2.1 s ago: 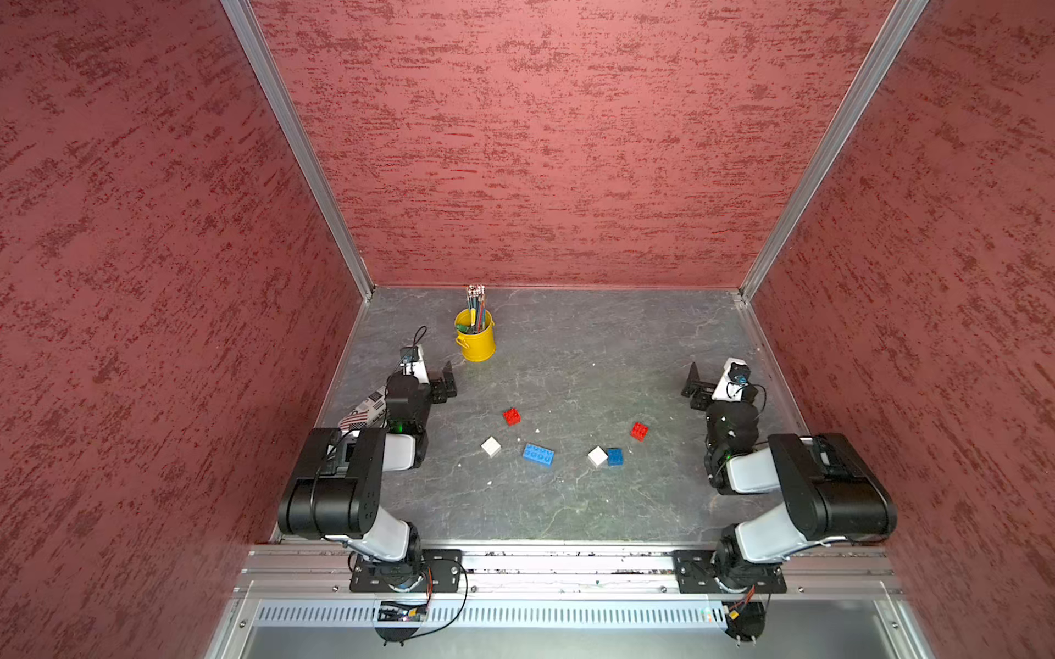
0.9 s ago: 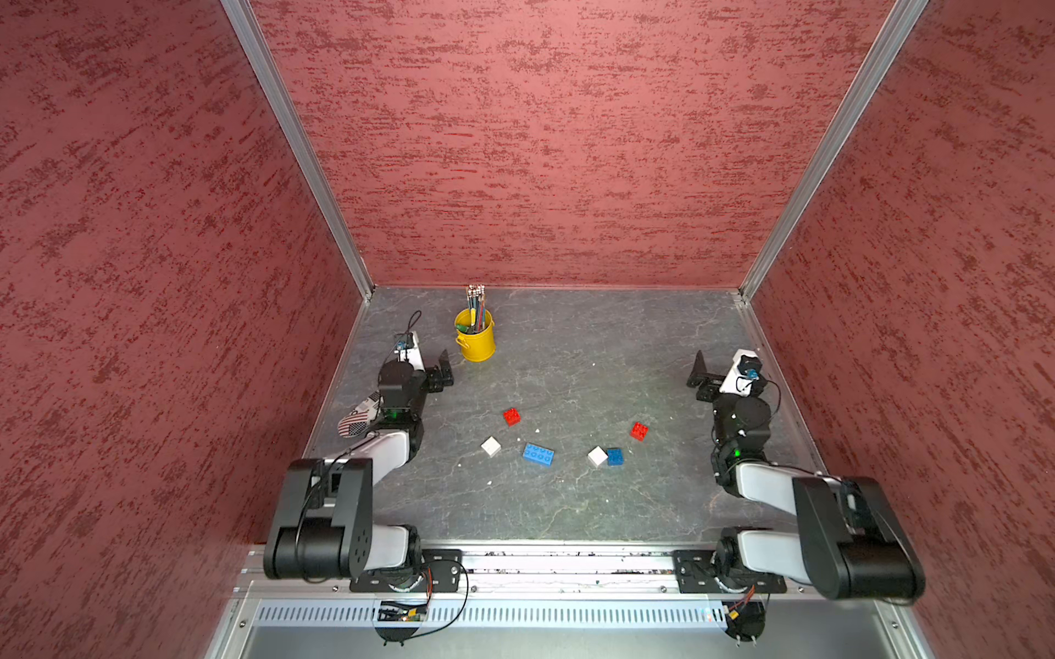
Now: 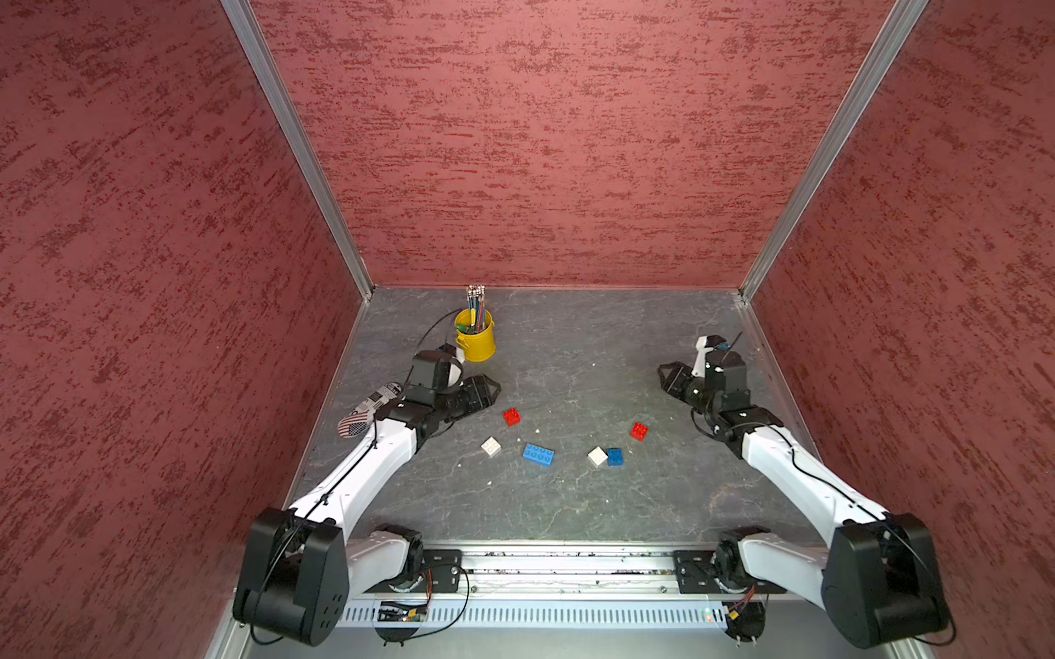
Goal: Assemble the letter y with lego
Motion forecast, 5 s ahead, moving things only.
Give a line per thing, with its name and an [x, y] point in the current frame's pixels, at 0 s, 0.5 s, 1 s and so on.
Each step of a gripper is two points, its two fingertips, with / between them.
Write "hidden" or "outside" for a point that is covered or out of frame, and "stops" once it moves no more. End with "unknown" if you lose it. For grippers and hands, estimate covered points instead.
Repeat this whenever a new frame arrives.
small red lego brick: [638, 430] [638, 430] [637, 430] hidden hidden hidden [579, 410] [577, 417] [574, 417] [574, 417] hidden
robot's left gripper: [478, 397]/[499, 388] [510, 427]/[533, 422] stops
robot's right gripper: [658, 368]/[671, 375] [633, 415]/[654, 423] [631, 423]/[650, 432] [623, 421]/[643, 429] [628, 422]/[640, 427] [602, 410]/[609, 413] [572, 408]/[575, 412] [578, 411]/[581, 416] [592, 409]/[599, 416] [570, 407]/[590, 407] [565, 422]/[578, 416]

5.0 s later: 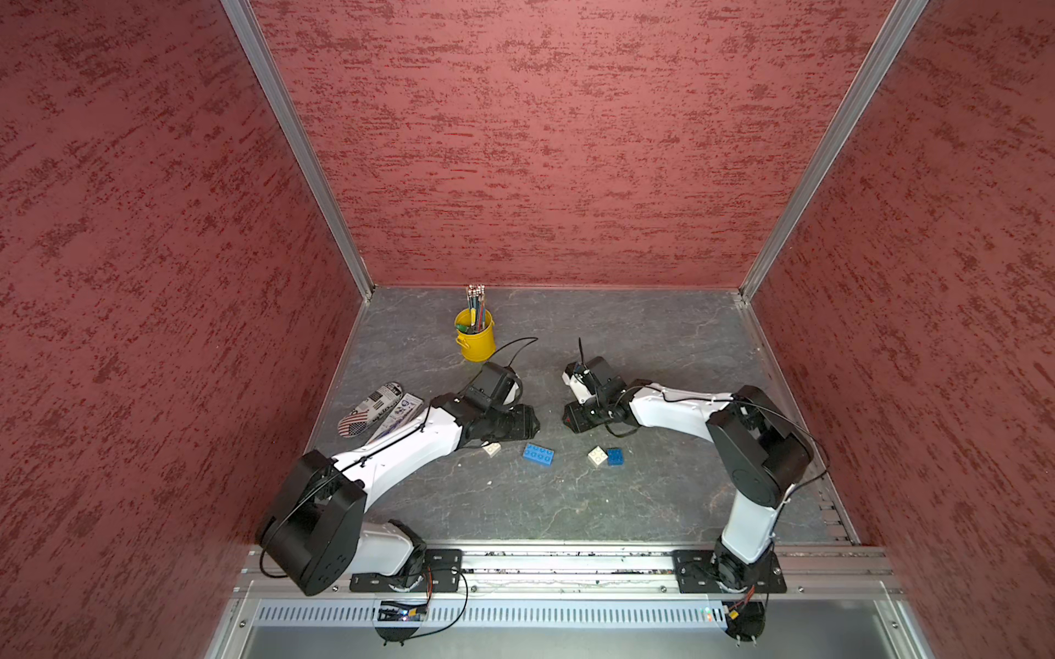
small red lego brick: hidden [564, 422] [567, 425] [574, 420] [583, 419] [592, 418] stops
robot's right gripper: [564, 421]/[579, 415] [556, 424]/[563, 422] [563, 419]/[567, 424] [573, 407]/[583, 421] [588, 406]/[605, 418] [609, 422]/[630, 430] [607, 449]/[629, 452] [611, 452]/[633, 455] [609, 460]/[633, 462] stops

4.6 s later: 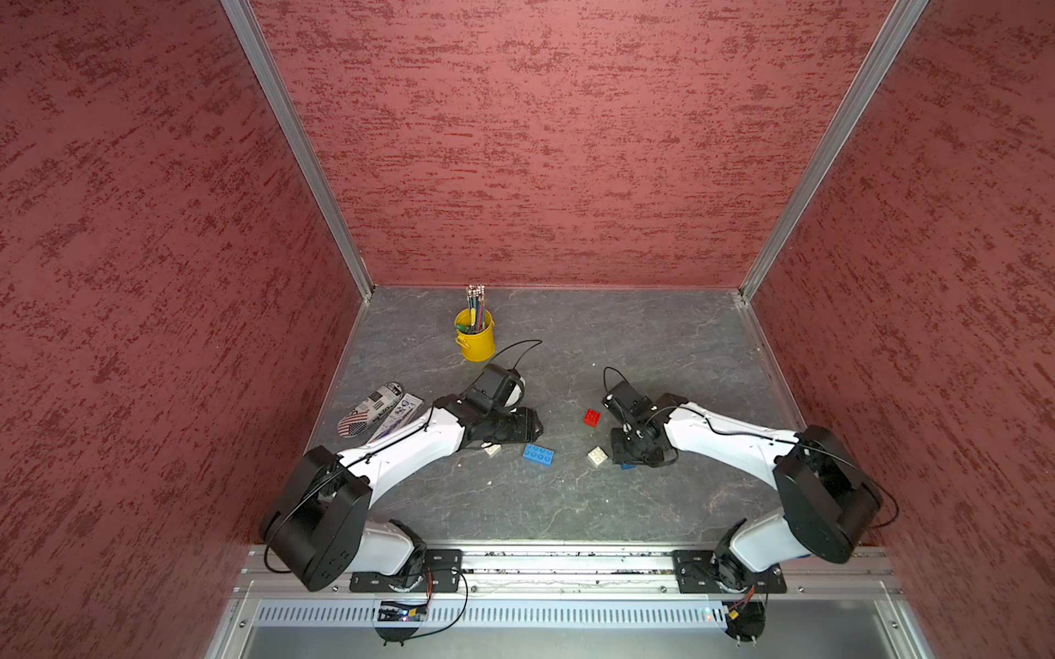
robot's right gripper: [615, 457]/[635, 458] [618, 463]/[633, 462] [605, 448]/[618, 448] [584, 432]/[596, 430] [577, 426]/[589, 424] [594, 421]/[606, 420] [596, 428]/[617, 427] [597, 423]/[614, 422] [599, 421]/[611, 420] [595, 411]/[607, 409] [593, 404]/[605, 401]

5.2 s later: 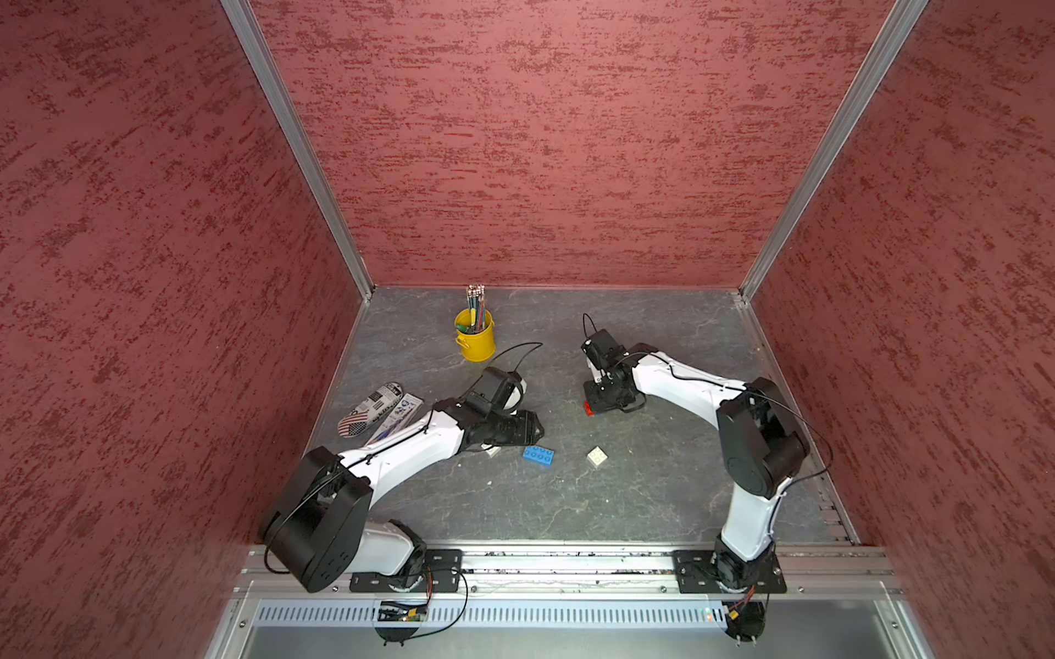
long light blue lego brick: [539, 453] [539, 453] [539, 453] [539, 453] [539, 453] [539, 453] [539, 453] [539, 453] [542, 454] [561, 450] [564, 450]
robot's left gripper: [522, 434]/[543, 433] [521, 434]/[543, 433] [520, 435]/[542, 435] [520, 435]/[542, 435] [520, 435]/[541, 434] [519, 434]/[540, 433] [519, 434]/[540, 433] [518, 442]/[540, 441] [524, 457]/[545, 456] [546, 456]/[567, 456] [541, 452]/[562, 452]
robot's right gripper: [593, 406]/[604, 404] [590, 408]/[601, 406] [589, 408]/[600, 406] [591, 409]/[602, 407] [591, 409]/[603, 406] [585, 400]/[596, 397] [577, 395]/[596, 390] [590, 393]/[613, 388] [598, 431]/[619, 430] [598, 443]/[619, 442] [588, 459]/[610, 454]

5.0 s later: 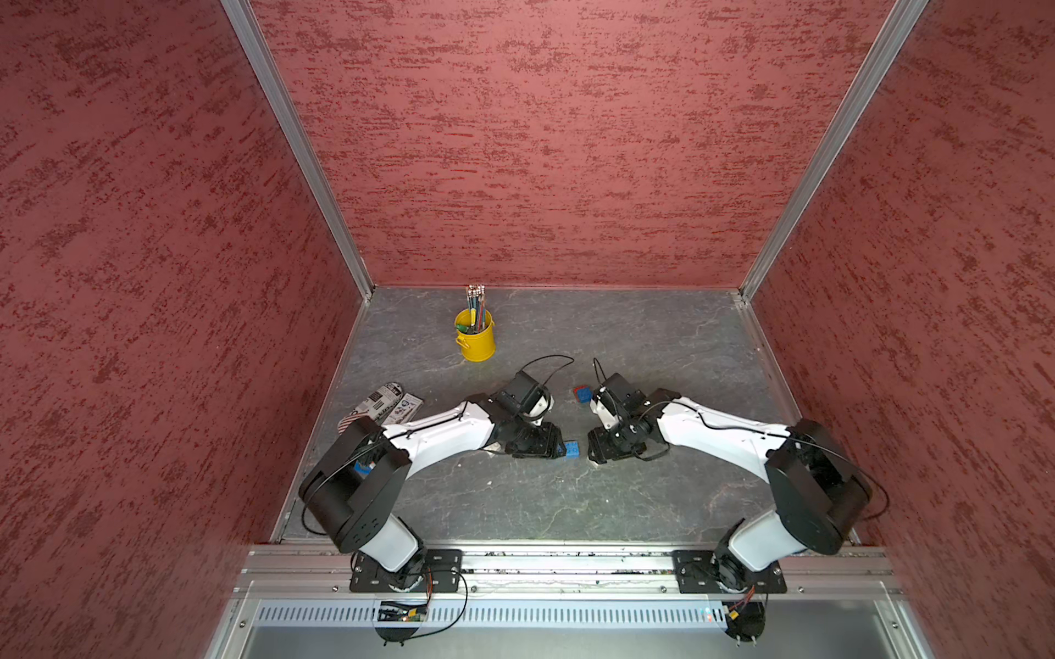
small white lego brick: [597, 456] hidden hidden hidden [580, 448] [577, 448] hidden hidden [567, 437] stops
robot's left gripper: [543, 452]/[564, 453] [526, 455]/[548, 453] [521, 452]/[542, 450] [519, 451]/[539, 449] [518, 451]/[538, 450] [517, 451]/[538, 450] [517, 452]/[537, 450] [512, 446]/[533, 444] [497, 443]/[520, 439] [483, 442]/[508, 437] [494, 449]/[515, 446]
robot's right gripper: [589, 458]/[610, 453] [585, 462]/[600, 456] [582, 454]/[595, 451] [574, 446]/[586, 446] [571, 449]/[584, 449] [571, 450]/[584, 449] [570, 450]/[583, 449] [560, 437]/[576, 436] [556, 424]/[580, 423] [564, 421]/[588, 419] [574, 414]/[597, 412]

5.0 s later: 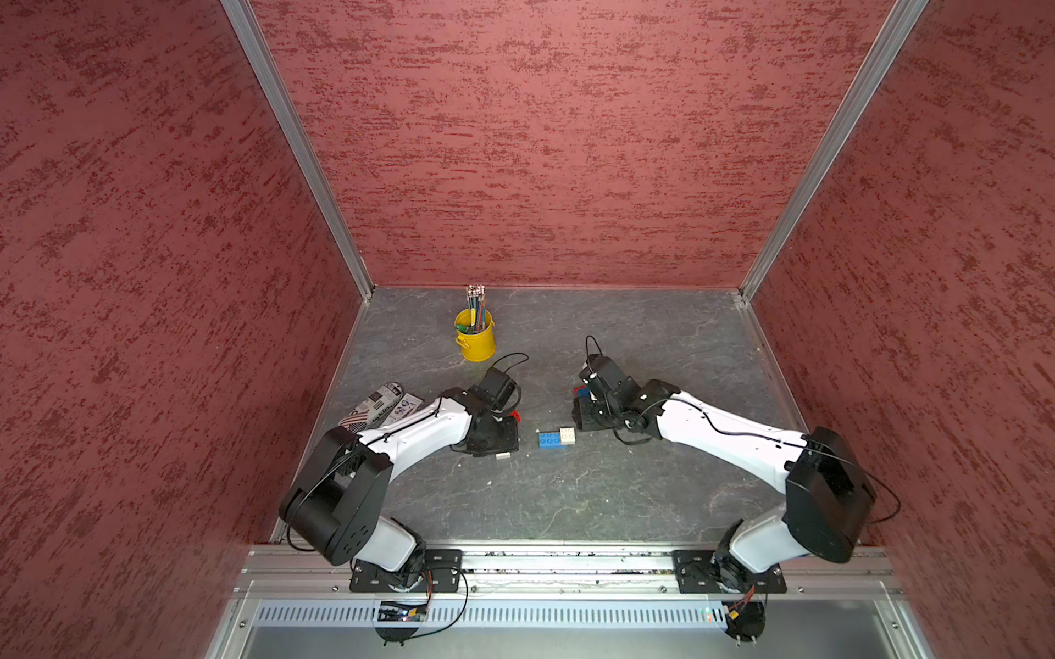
long light blue lego brick: [554, 440] [554, 440] [554, 440] [554, 440] [554, 440] [554, 440] [554, 440] [555, 428] [553, 421] stops
small white lego brick: [503, 451] [504, 451] [510, 447] [529, 435] [539, 438] [539, 438] [539, 438] [542, 426] [540, 418] stops
robot's left gripper: [494, 449]/[516, 446] [498, 451]/[510, 449] [502, 447]/[515, 445] [527, 430]/[539, 428] [533, 436]/[545, 434] [533, 436]/[545, 435] [534, 436]/[546, 436] [537, 422]/[549, 422] [529, 412]/[548, 414] [497, 413]/[519, 407] [498, 421]/[519, 410]
robot's right gripper: [574, 414]/[597, 412] [577, 414]/[599, 412] [577, 421]/[598, 419] [579, 448]/[597, 444] [582, 446]/[600, 441] [583, 445]/[602, 440] [586, 443]/[606, 438] [593, 433]/[613, 430] [589, 423]/[609, 421] [581, 413]/[602, 411] [580, 411]/[600, 409]

